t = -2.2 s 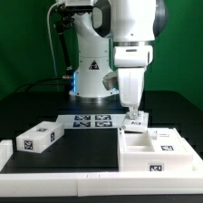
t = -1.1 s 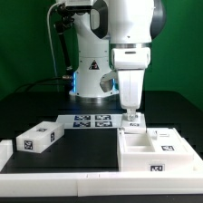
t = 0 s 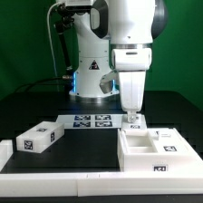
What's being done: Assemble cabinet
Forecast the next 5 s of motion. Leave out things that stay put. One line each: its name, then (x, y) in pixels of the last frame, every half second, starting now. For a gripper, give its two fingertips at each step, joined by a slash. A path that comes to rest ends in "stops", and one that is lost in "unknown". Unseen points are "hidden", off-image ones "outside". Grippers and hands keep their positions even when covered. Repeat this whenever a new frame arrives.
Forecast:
white cabinet door with handle: (134, 123) (132, 124) (135, 129) (137, 132) (138, 134) (140, 139) (141, 141) stops
gripper: (132, 120)/(132, 119) (130, 121)/(129, 120) (132, 126)/(132, 125) (134, 129)/(134, 128) (135, 130)/(135, 129) (137, 137)/(136, 135) (137, 139)/(137, 137) (138, 139)/(137, 137) (135, 133)/(133, 125) (118, 108)/(132, 103) (126, 111)/(141, 106)

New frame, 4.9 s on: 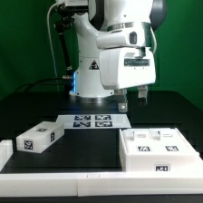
white cabinet door with handle: (141, 141) (141, 141) (141, 141) (141, 141) (141, 141) (141, 141) (141, 141) (141, 141) (139, 141) (137, 136) (135, 132)
white cabinet body: (158, 151) (158, 151) (158, 151) (158, 151) (158, 151) (158, 151) (158, 151) (158, 151) (155, 150) (154, 146) (151, 141)
gripper: (126, 111)/(141, 106) (124, 108)/(152, 104) (120, 111)/(154, 107) (129, 118)/(165, 114) (129, 137)/(165, 132) (129, 137)/(165, 132) (123, 148)/(158, 143) (128, 148)/(158, 144) (138, 147)/(147, 145) (137, 146)/(146, 145) (134, 121)/(142, 120)

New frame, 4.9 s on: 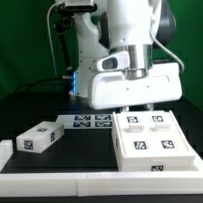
white cabinet door with handle: (136, 133) (131, 128) (131, 128) (130, 144) stops
white cabinet body: (152, 143) (147, 132) (146, 130) (147, 140) stops
gripper: (134, 127)/(142, 126) (135, 101)/(144, 100) (142, 96)/(150, 95) (145, 88)/(150, 88) (141, 88)/(155, 87) (97, 97)/(132, 94) (63, 105)/(100, 103) (52, 106)/(89, 104) (30, 115)/(67, 114) (25, 114)/(61, 115) (22, 120)/(55, 122)

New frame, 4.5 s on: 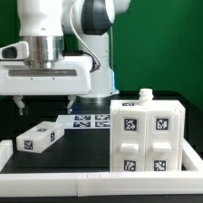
white rectangular cabinet top: (41, 137) (41, 137) (41, 137) (41, 137) (42, 136) (62, 121) (94, 86) (105, 84) (117, 78) (128, 70) (133, 72)
gripper: (25, 114)/(61, 115) (22, 120)/(55, 122) (21, 125)/(54, 127) (24, 135)/(57, 138) (30, 136)/(53, 138) (46, 124)/(71, 124) (82, 87)/(108, 86) (96, 83)/(124, 83) (104, 79)/(133, 78) (111, 71)/(143, 69) (115, 73)/(147, 71)

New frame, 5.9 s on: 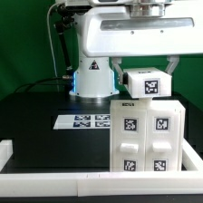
white cabinet door with handle: (129, 145) (133, 144) (134, 146) (135, 146) (138, 146) (143, 146) (146, 146) stops
white cabinet body: (147, 141) (150, 140) (150, 141) (151, 141) (154, 141) (159, 141) (161, 141) stops
white rectangular cabinet top: (147, 82) (151, 88) (152, 90) (152, 90) (152, 90) (156, 89) (161, 90) stops
gripper: (129, 84)/(162, 82) (133, 90)/(166, 89) (132, 91)/(165, 89) (132, 90)/(166, 89) (134, 90)/(167, 90) (144, 90)/(170, 90) (151, 90)/(166, 92) (157, 89)/(160, 93) (159, 88)/(160, 94) (162, 71)/(165, 71) (158, 74)/(182, 71)

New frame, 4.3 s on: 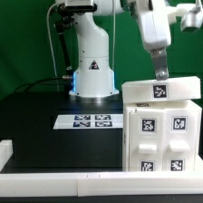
gripper: (161, 75)/(163, 77) (161, 73)/(169, 73) (150, 77)/(188, 71) (145, 78)/(192, 70) (144, 75)/(191, 68) (142, 76)/(181, 70) (152, 80)/(168, 76) (154, 92)/(159, 87) (153, 94)/(158, 91) (147, 94)/(162, 91) (143, 94)/(171, 91)

